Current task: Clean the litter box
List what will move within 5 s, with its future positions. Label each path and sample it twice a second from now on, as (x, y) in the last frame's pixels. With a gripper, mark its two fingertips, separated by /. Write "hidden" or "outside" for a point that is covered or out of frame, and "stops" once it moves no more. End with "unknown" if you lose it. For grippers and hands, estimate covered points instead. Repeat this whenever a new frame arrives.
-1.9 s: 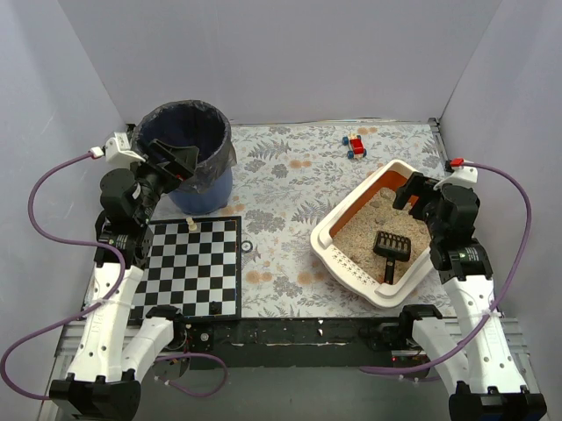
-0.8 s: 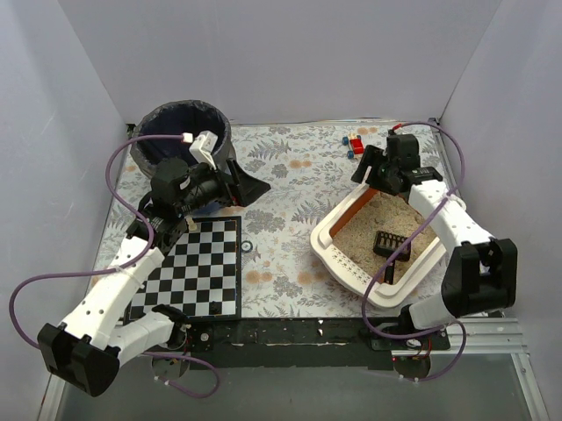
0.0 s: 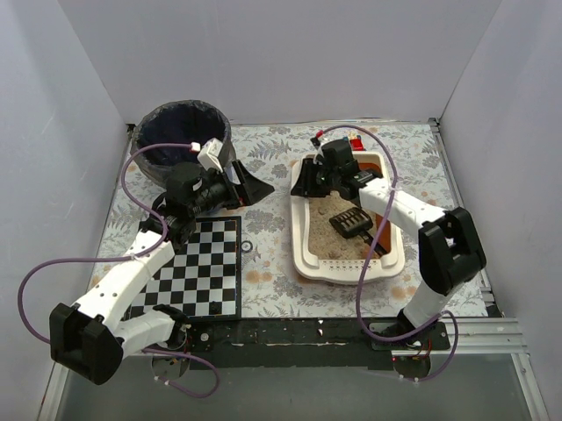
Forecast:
white and orange litter box: (346, 218) (330, 206) stops
black slotted scoop: (355, 226) (339, 213) (339, 213) (339, 215) (338, 217) (330, 214) (323, 208) (333, 186) (335, 171) (335, 166) (335, 165)
robot's left gripper: (253, 191)/(274, 187) (255, 191)/(274, 187) (264, 189)/(282, 188) (262, 189)/(281, 188) (259, 189)/(279, 187) (259, 190)/(279, 187) (263, 190)/(282, 186) (271, 179)/(288, 179) (281, 166)/(294, 170) (305, 164)/(314, 162) (318, 167)/(325, 166)
robot's right gripper: (291, 192)/(298, 192) (270, 187)/(289, 182) (335, 220)/(348, 201) (354, 232)/(364, 214) (357, 232)/(362, 224) (353, 225)/(356, 219) (347, 221)/(351, 215) (348, 216)/(353, 211) (336, 197)/(339, 196) (337, 205)/(336, 203) (336, 199)/(336, 198)

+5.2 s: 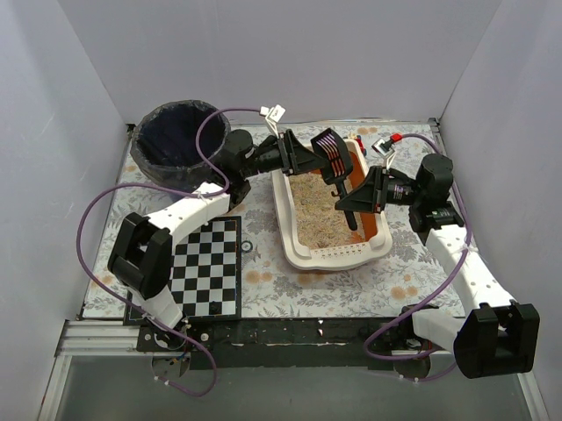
black slotted scoop: (335, 165) (338, 166) (324, 158) (318, 151) (317, 160) (317, 165) (323, 163) (333, 164) (323, 182) stops
robot's left gripper: (325, 163)/(329, 163) (329, 166)/(330, 166) (311, 166)/(312, 165) (306, 162)/(307, 161) (305, 172)/(306, 171) (306, 178)/(307, 176) (304, 180)/(309, 173) (291, 183)/(316, 168) (277, 175)/(302, 162) (281, 174)/(298, 167) (280, 174)/(290, 171)
robot's right gripper: (335, 204)/(335, 203) (333, 199)/(337, 197) (364, 191)/(389, 178) (351, 206)/(368, 200) (346, 194)/(355, 190) (333, 193)/(339, 190) (337, 190)/(339, 189) (355, 184)/(357, 184) (345, 191)/(346, 189) (349, 180)/(350, 177) (341, 186)/(342, 184)

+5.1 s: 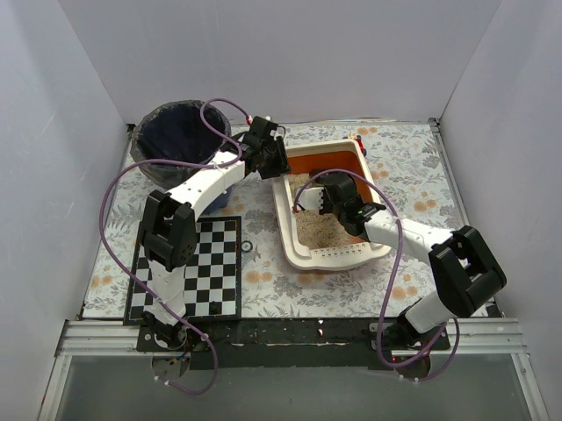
black slotted scoop: (326, 183) (314, 193) (315, 187) (312, 190) (333, 190) (346, 196) (354, 223) (347, 217) (326, 197) (318, 190) (314, 187)
robot's left gripper: (280, 174)/(290, 171) (280, 174)/(290, 171) (282, 173)/(292, 171) (282, 173)/(292, 171) (282, 173)/(292, 171) (281, 172)/(291, 171) (281, 172)/(291, 171) (282, 172)/(292, 170) (282, 172)/(292, 171) (281, 171)/(290, 169) (276, 173)/(303, 168)
robot's right gripper: (340, 188)/(341, 185) (332, 200)/(332, 197) (323, 187)/(323, 184) (327, 195)/(327, 193) (349, 199)/(351, 197) (351, 207)/(355, 207) (359, 227)/(362, 228) (351, 223)/(353, 224) (325, 202)/(327, 204) (317, 198)/(319, 200) (319, 201)/(321, 202)

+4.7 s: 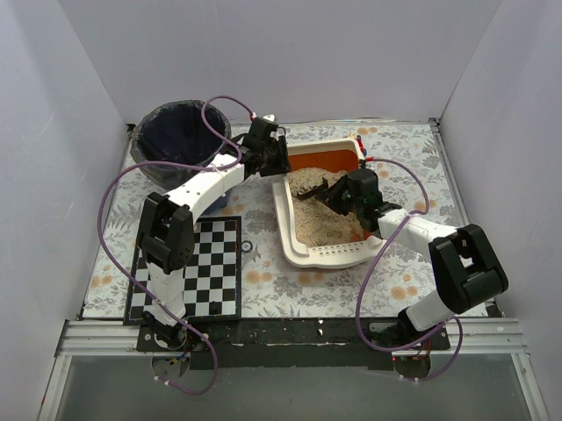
black slotted scoop: (317, 189) (312, 187) (314, 189) (327, 189) (336, 185) (342, 173) (342, 167) (339, 178) (341, 170) (335, 178) (339, 176)
robot's left gripper: (280, 172)/(291, 170) (275, 174)/(304, 168) (273, 166)/(303, 159) (269, 175)/(299, 168) (273, 175)/(301, 169) (273, 182)/(300, 178) (276, 183)/(302, 180) (279, 184)/(303, 183) (279, 184)/(303, 182) (277, 184)/(302, 181) (276, 187)/(301, 183)
robot's right gripper: (318, 198)/(319, 200) (318, 201)/(320, 202) (325, 204)/(326, 206) (338, 212)/(339, 213) (344, 205)/(345, 207) (351, 198)/(351, 200) (350, 194)/(350, 195) (349, 202)/(348, 204) (350, 200)/(349, 202) (345, 201)/(345, 203) (345, 205)/(345, 207)

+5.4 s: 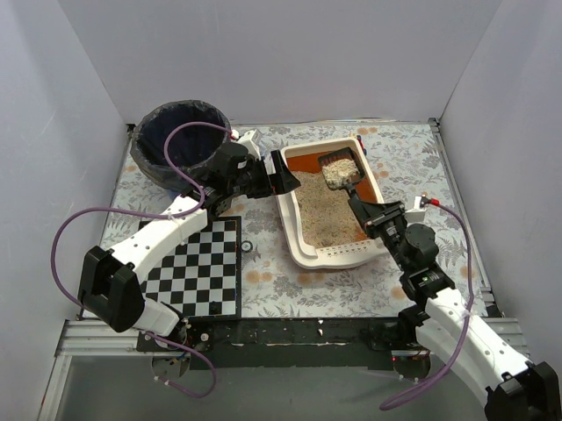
black slotted scoop: (343, 174) (337, 183) (338, 180) (337, 177) (339, 178) (345, 179) (348, 180) (344, 182) (343, 185) stops
robot's left gripper: (274, 187)/(300, 183) (274, 188)/(300, 183) (267, 186)/(294, 181) (266, 186)/(293, 181) (265, 187)/(292, 182) (264, 189)/(291, 184) stops

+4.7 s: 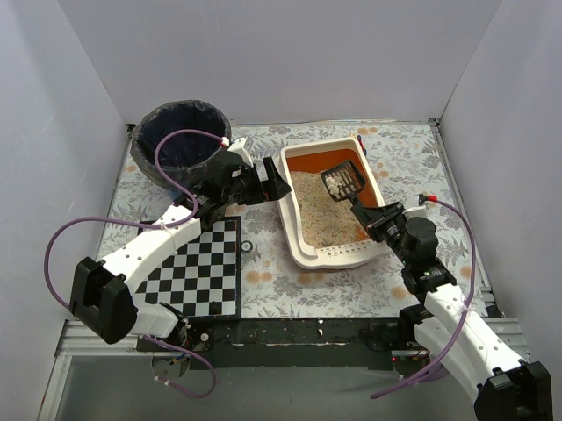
black slotted scoop: (345, 186) (342, 190) (352, 189) (343, 191) (333, 193) (332, 187) (333, 185) (334, 185) (324, 187) (329, 173) (298, 136)
robot's left gripper: (263, 193)/(290, 188) (263, 193)/(290, 188) (264, 193)/(291, 188) (267, 194)/(293, 188) (269, 195)/(294, 189) (268, 198)/(294, 191) (266, 198)/(292, 191) (263, 197)/(290, 190) (262, 197)/(289, 190) (260, 196)/(288, 189) (248, 198)/(275, 191)
robot's right gripper: (354, 207)/(355, 209) (351, 210)/(352, 212) (358, 210)/(358, 212) (352, 210)/(352, 212) (345, 212)/(345, 214) (343, 206)/(343, 208) (342, 207)/(342, 209) (342, 206)/(342, 208) (332, 209)/(333, 211) (339, 197)/(340, 199) (316, 158)/(317, 160)

